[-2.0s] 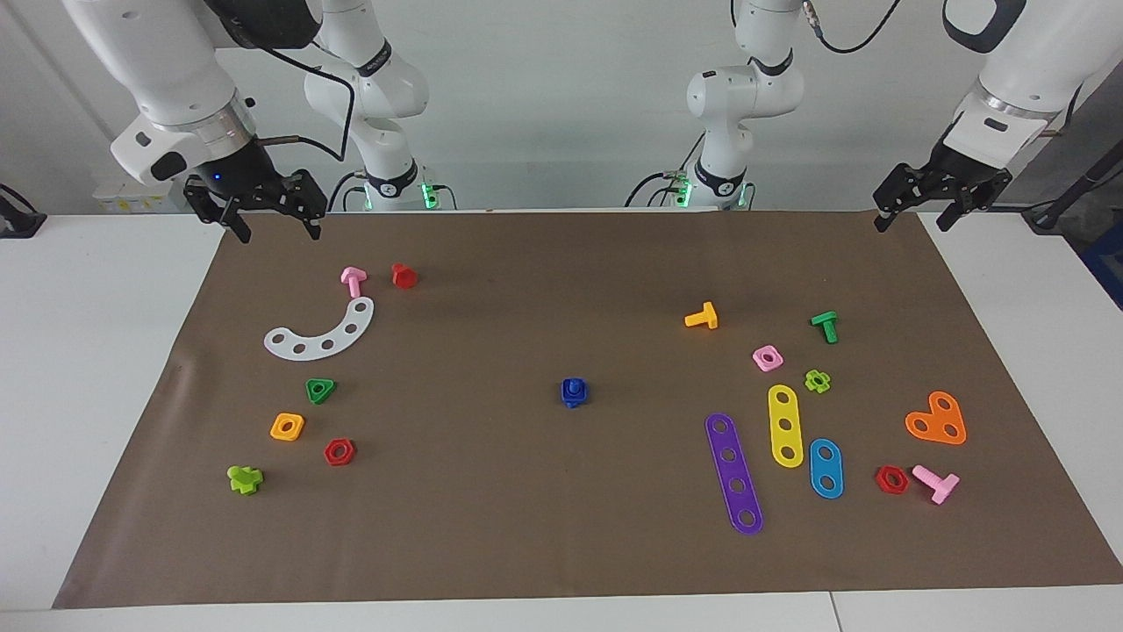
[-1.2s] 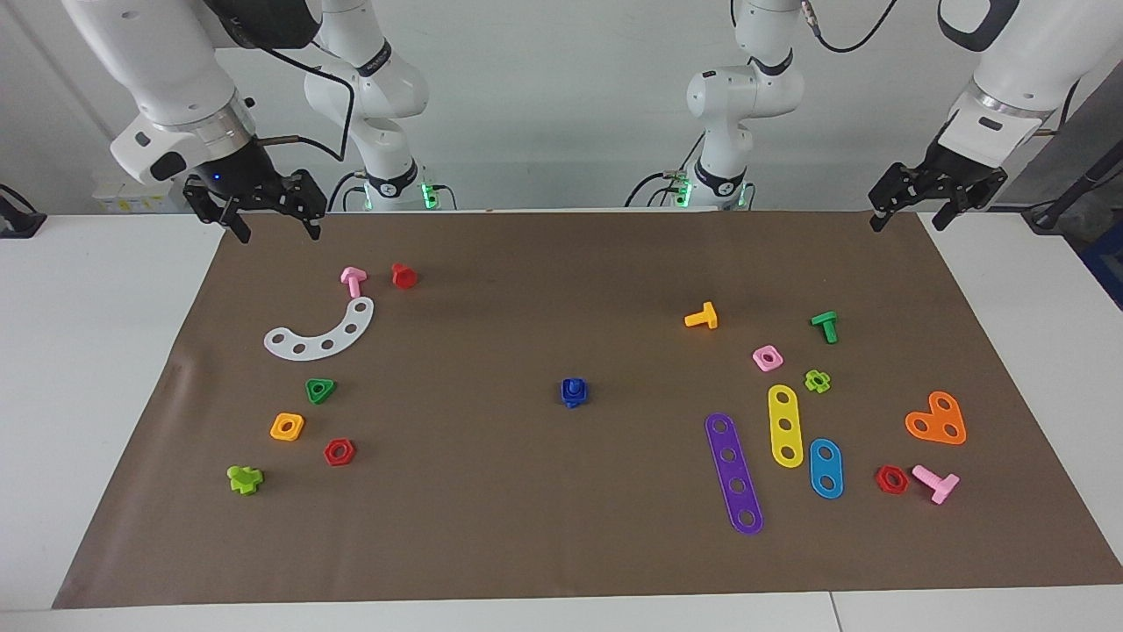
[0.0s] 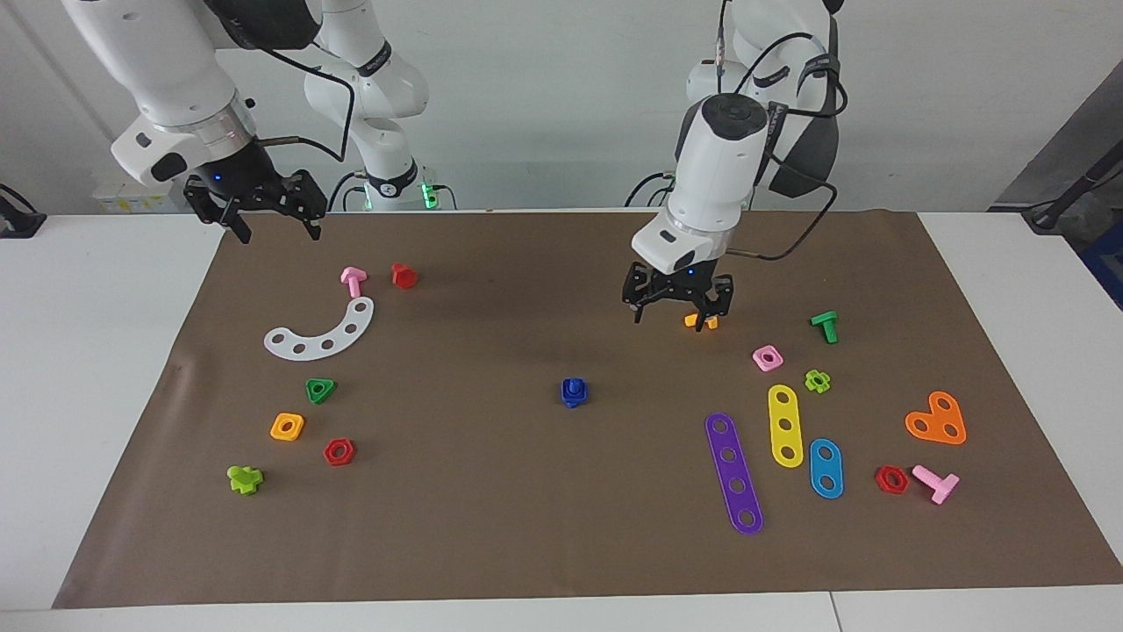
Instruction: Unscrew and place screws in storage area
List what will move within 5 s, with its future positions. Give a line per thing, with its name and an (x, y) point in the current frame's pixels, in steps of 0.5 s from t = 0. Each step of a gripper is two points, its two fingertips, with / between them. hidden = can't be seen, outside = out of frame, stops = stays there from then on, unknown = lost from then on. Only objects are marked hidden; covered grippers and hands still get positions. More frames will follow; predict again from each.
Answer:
robot's left gripper: (640, 320)/(696, 327) (569, 360)/(621, 366) (555, 391)/(601, 397) (557, 394)/(599, 398) (555, 391)/(593, 394) stops

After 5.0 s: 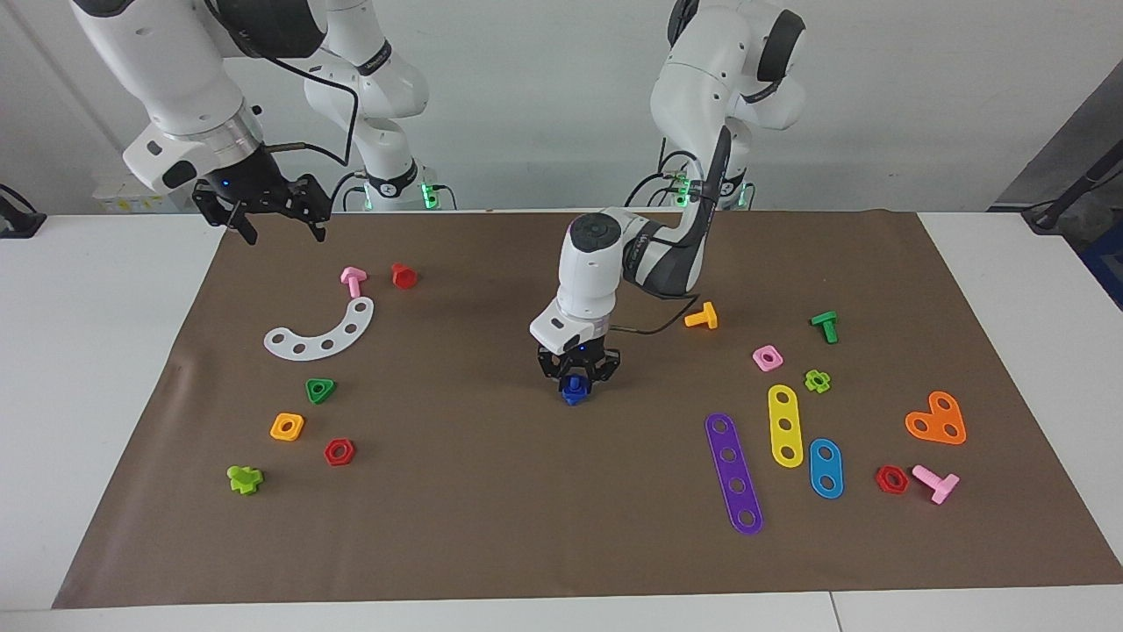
blue square nut: (576, 384) (574, 386) (574, 386) (578, 373) (633, 366) (722, 375) (732, 383) stops
robot's left gripper: (561, 389)/(586, 391) (559, 389)/(588, 391) (561, 388)/(585, 390) (562, 379)/(587, 380) (612, 366)/(637, 366) (720, 373)/(745, 371) (722, 381)/(746, 381) (715, 374)/(763, 373) (791, 340)/(850, 340) (860, 266)/(923, 267) (872, 216)/(937, 217)
robot's right gripper: (255, 239)/(319, 236) (255, 239)/(319, 236) (256, 239)/(319, 236) (257, 239)/(320, 236) (254, 242)/(318, 239) (253, 244)/(317, 242) (299, 247)/(363, 246) (438, 283)/(497, 284) (510, 339)/(564, 336) (548, 378)/(598, 375) (553, 391)/(597, 388)

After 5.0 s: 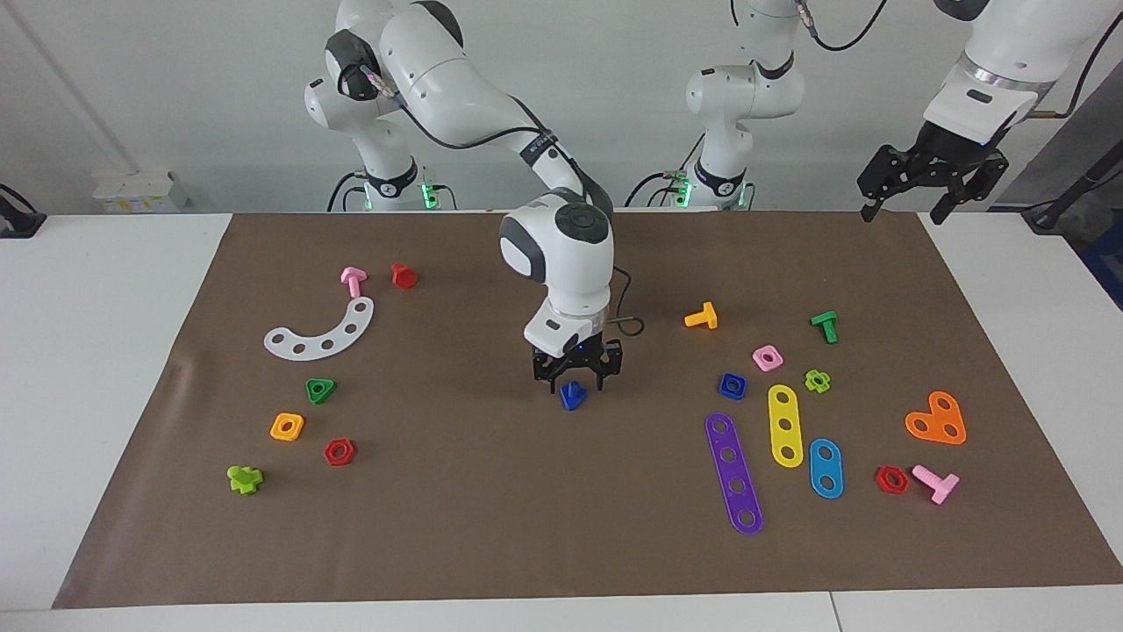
blue triangular-head screw: (572, 395) (572, 395) (572, 395) (570, 395) (550, 391) (445, 377) (380, 388) (353, 382) (364, 382) (368, 388) (368, 391)
robot's right gripper: (554, 390)/(598, 387) (557, 393)/(592, 391) (558, 394)/(584, 393) (566, 395)/(576, 394) (553, 391)/(563, 391) (441, 374)/(453, 375) (373, 387)/(385, 388) (345, 380)/(356, 381) (367, 379)/(377, 378) (354, 383)/(373, 383) (327, 377)/(379, 378)

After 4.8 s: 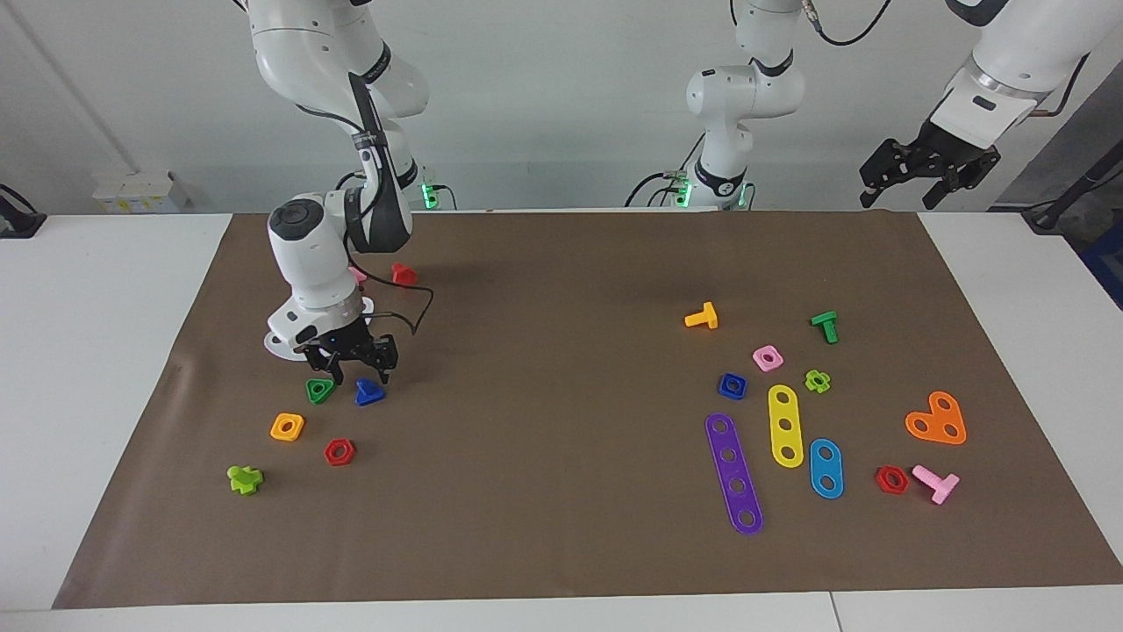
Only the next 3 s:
robot's right gripper: (342, 382)/(383, 381) (302, 368)/(358, 370) (259, 284)/(321, 290) (223, 208)/(288, 216) (226, 183)/(291, 191) (227, 208)/(290, 215) (227, 211)/(290, 217)

